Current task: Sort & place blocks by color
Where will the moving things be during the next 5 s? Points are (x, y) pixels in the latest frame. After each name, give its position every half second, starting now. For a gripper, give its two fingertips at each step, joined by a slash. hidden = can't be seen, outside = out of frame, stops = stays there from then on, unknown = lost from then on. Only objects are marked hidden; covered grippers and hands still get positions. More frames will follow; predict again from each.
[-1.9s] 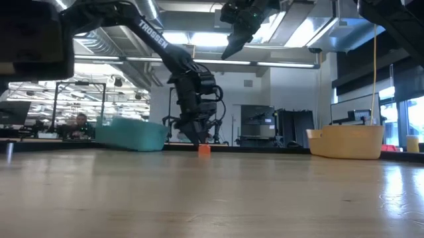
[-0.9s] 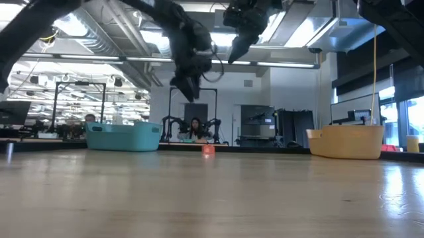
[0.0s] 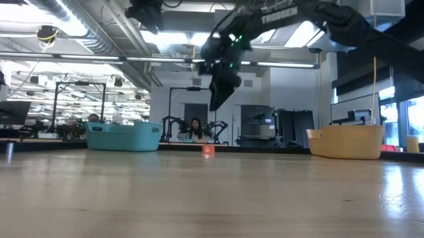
orange block: (208, 149) (208, 149) (208, 149) (208, 149) (208, 149) (207, 149) (207, 149) (208, 149) (209, 149) (222, 150) (238, 150)
robot's right gripper: (214, 109)/(211, 110) (208, 140)/(205, 138) (210, 142)/(208, 141) (211, 144)/(209, 145) (211, 143)/(209, 145) (213, 145)/(212, 146) (222, 147)/(222, 147) (200, 130)/(200, 130) (208, 144)/(208, 144) (227, 150)/(227, 150) (241, 145)/(241, 145)

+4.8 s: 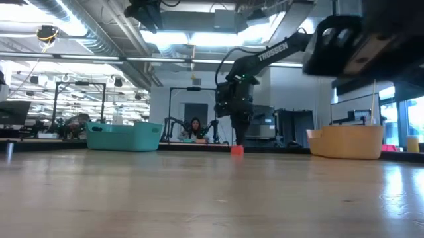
orange block: (237, 150) (241, 150) (243, 150) (243, 150) (245, 151) (246, 151) (251, 151) (258, 151) stops
robot's right gripper: (237, 145)/(237, 145) (239, 144)/(239, 144) (241, 140)/(245, 138) (236, 142)/(242, 142) (239, 145)/(245, 145) (241, 151)/(247, 151) (241, 151)/(245, 152) (243, 154)/(243, 154) (249, 151)/(249, 151) (252, 134)/(252, 134) (256, 135)/(258, 135)

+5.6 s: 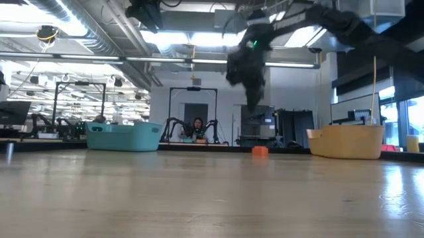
robot's right gripper: (250, 109)/(251, 113) (243, 66)/(245, 72) (252, 78)/(255, 82) (258, 107)/(263, 110) (252, 130)/(257, 132) (252, 132)/(258, 132) (253, 132)/(258, 133) (253, 132)/(259, 133) (253, 132)/(259, 133) (252, 132)/(261, 133) (255, 149)/(265, 149)

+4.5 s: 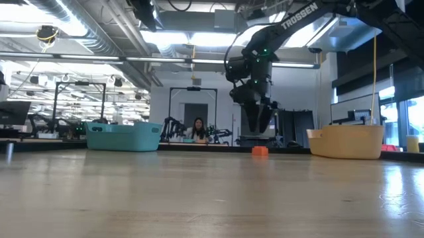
orange block: (260, 151) (260, 151) (260, 151) (259, 149) (259, 146) (267, 126) (277, 98) (303, 92) (335, 102) hidden hidden
robot's left gripper: (156, 31)/(155, 26) (156, 31)/(155, 26) (156, 31)/(155, 26) (156, 31)/(155, 26) (156, 31)/(155, 26) (156, 31)/(155, 26) (158, 30)/(155, 26) (160, 29)/(157, 25) (163, 26)/(160, 22) (165, 23)/(162, 18) (165, 23)/(162, 18)
robot's right gripper: (252, 132)/(261, 133) (255, 149)/(265, 149) (251, 149)/(260, 148) (254, 156)/(262, 155) (255, 156)/(259, 156) (258, 128)/(262, 128) (276, 105)/(279, 104) (299, 89)/(303, 89) (334, 126)/(340, 125) (333, 141)/(342, 140) (332, 141)/(344, 140)

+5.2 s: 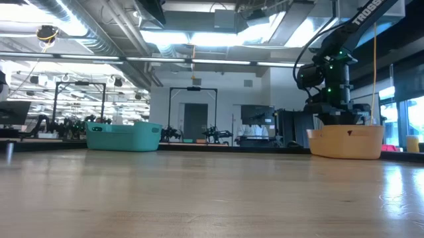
robot's left gripper: (165, 23)/(162, 18) (165, 23)/(162, 18) (161, 17)/(158, 11) outside outside outside outside outside (94, 2)/outside (118, 60)/(119, 56) (120, 71)/(119, 68)
robot's right gripper: (333, 141)/(345, 140) (342, 141)/(354, 139) (327, 117)/(337, 118) (328, 15)/(324, 27) outside outside outside outside (346, 26)/(336, 40) (337, 52)/(329, 63) (339, 59)/(328, 68)

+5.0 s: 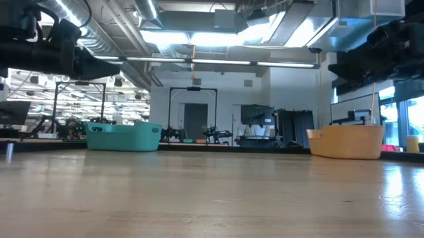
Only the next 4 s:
robot's left gripper: (120, 71)/(119, 68) (118, 79)/(119, 76) stops
robot's right gripper: (339, 59)/(328, 68) (345, 54)/(331, 67) (361, 50)/(341, 60) stops

